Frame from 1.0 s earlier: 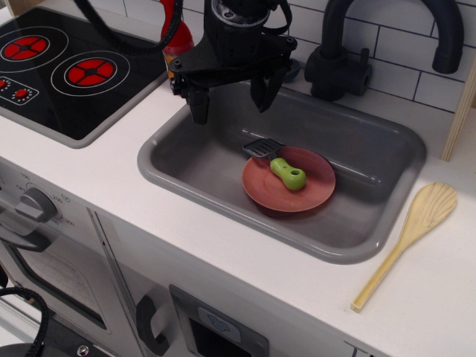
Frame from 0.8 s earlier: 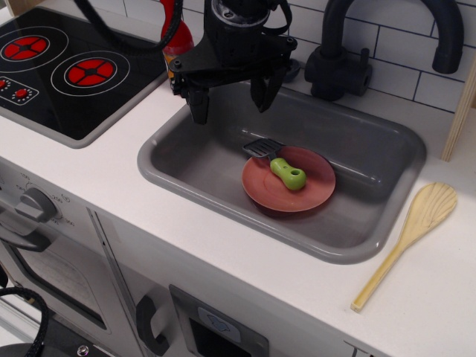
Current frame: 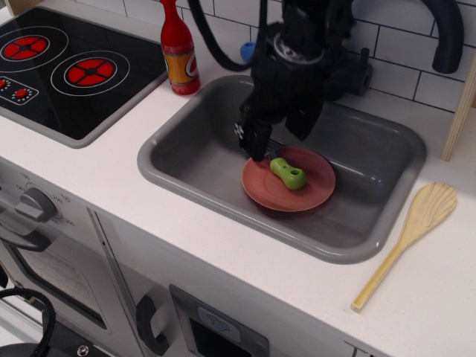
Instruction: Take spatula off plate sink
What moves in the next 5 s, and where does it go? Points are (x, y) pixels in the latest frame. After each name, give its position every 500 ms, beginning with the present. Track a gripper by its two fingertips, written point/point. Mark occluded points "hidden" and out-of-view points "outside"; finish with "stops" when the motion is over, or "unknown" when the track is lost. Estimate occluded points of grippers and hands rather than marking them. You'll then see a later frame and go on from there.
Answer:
green-handled spatula: (276, 163) (276, 163) (276, 163) (276, 163) (274, 164) (272, 136) (288, 136) (318, 170) (325, 190) (323, 198) (341, 214)
black robot gripper: (258, 160)/(302, 139) (274, 176)/(316, 152) (279, 183)/(318, 158) (273, 193)/(311, 170) (280, 189)/(302, 174) (275, 161)/(298, 147) (282, 162)/(308, 153) (297, 194)/(328, 197) (303, 216)/(334, 222) (301, 223)/(333, 231) (305, 233)/(344, 248)

